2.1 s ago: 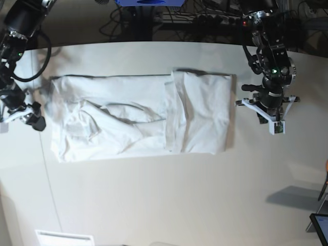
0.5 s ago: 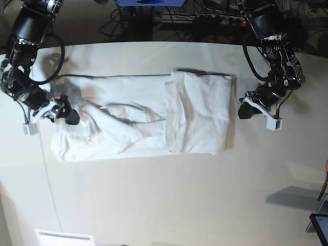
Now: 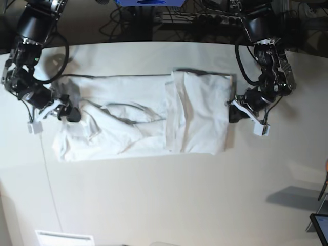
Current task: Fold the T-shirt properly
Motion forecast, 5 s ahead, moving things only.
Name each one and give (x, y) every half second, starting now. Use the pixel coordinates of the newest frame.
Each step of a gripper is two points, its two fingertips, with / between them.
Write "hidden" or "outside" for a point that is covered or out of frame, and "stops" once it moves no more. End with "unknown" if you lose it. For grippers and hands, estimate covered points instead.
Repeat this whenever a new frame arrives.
white T-shirt: (143, 115) (144, 115) (141, 118) (136, 121) (133, 122) (130, 125) (129, 129) (130, 130) (132, 129) (133, 128) (134, 127)
robot's left gripper: (228, 115)/(228, 115) (225, 116)/(225, 116) (216, 121)/(216, 121) (196, 128)/(196, 128) (198, 128)/(198, 128) (197, 129)/(197, 129) (190, 130)/(190, 130) (186, 134)/(186, 134) (179, 135)/(179, 135) stops
robot's right gripper: (81, 119)/(72, 117) (78, 115)/(76, 115) (70, 127)/(68, 127) (83, 131)/(81, 131) (71, 139)/(68, 138) (70, 149)/(67, 149) (86, 151)/(84, 152) (114, 145)/(111, 146) (129, 132)/(126, 134) (148, 118)/(146, 119) (150, 119)/(148, 120)

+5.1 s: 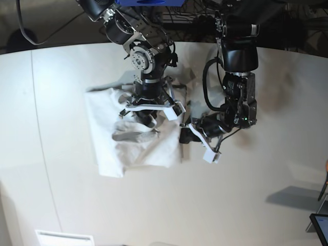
white T-shirt: (134, 127) (134, 126) (135, 127) (136, 127) (136, 128) (136, 128) (136, 127) (136, 126) (131, 134) (129, 138) (127, 139)
robot's left gripper: (178, 135)/(178, 135) (179, 135)/(179, 135) (188, 135)/(188, 135) (204, 128)/(204, 128) (225, 117)/(225, 117) (218, 108)/(218, 108) (207, 88)/(207, 88) (174, 88)/(174, 88) (176, 106)/(176, 106) (183, 141)/(183, 141) (185, 179)/(184, 179)
robot's right gripper: (150, 119)/(148, 121) (170, 114)/(157, 124) (170, 123)/(150, 133) (143, 141)/(142, 141) (153, 146)/(152, 146) (161, 152)/(160, 152) (88, 165)/(87, 165) (61, 131)/(60, 131) (76, 113)/(75, 113) (116, 104)/(115, 105) (132, 99)/(131, 100)

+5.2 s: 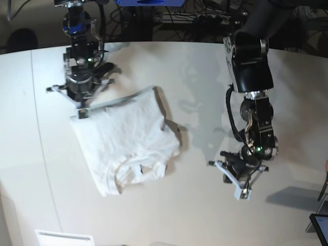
white T-shirt: (127, 140) (127, 140) (127, 140) (127, 140) (127, 140) (126, 141) (120, 147) (113, 154) stops
robot's left gripper: (219, 182)/(219, 182) (219, 122)/(219, 122) (214, 100)/(214, 100) (213, 100)/(213, 100) (212, 98)/(212, 98) (212, 98)/(212, 98) (213, 98)/(213, 98) (212, 100)/(212, 100) (212, 102)/(212, 102) (211, 104)/(211, 104) (200, 127)/(200, 127)
robot's right gripper: (92, 102)/(91, 103) (73, 147)/(72, 147) (112, 156)/(96, 168) (117, 178)/(100, 190) (120, 184)/(104, 193) (113, 185)/(111, 186) (106, 196)/(104, 197) (82, 203)/(79, 203) (85, 190)/(83, 190) (92, 197)/(75, 202) (70, 182)/(69, 182)

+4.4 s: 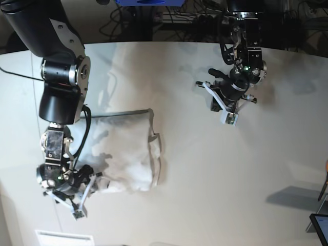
robot's left gripper: (211, 103)/(211, 103) (207, 114)/(207, 114) (141, 151)/(141, 151) (133, 140)/(133, 140) (148, 144)/(148, 144) (132, 175)/(132, 175) (136, 154)/(135, 154) (135, 175)/(135, 175) (142, 180)/(142, 180) (144, 172)/(144, 172) (155, 195)/(155, 195)
robot's right gripper: (94, 189)/(77, 193) (72, 193)/(68, 194) (60, 155)/(59, 155) (74, 138)/(73, 138) (71, 147)/(70, 147) (81, 164)/(80, 164) (103, 155)/(102, 155) (95, 175)/(94, 176) (90, 194)/(89, 194) (90, 178)/(90, 178) (71, 181)/(71, 181)

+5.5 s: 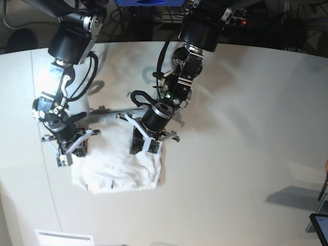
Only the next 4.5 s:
robot's left gripper: (131, 149)/(130, 149) (138, 134)/(138, 134) (134, 144)/(134, 144) (160, 136)/(160, 136) (178, 119)/(178, 119) (180, 90)/(180, 90) (190, 56)/(190, 56) (181, 4)/(181, 4) (184, 1)/(184, 1) (184, 12)/(184, 12)
robot's right gripper: (85, 158)/(84, 158) (90, 148)/(89, 148) (74, 147)/(73, 147) (77, 131)/(76, 131) (56, 124)/(55, 124) (53, 82)/(53, 82) (54, 58)/(53, 58) (63, 23)/(63, 23) (106, 3)/(106, 3) (107, 19)/(106, 19)

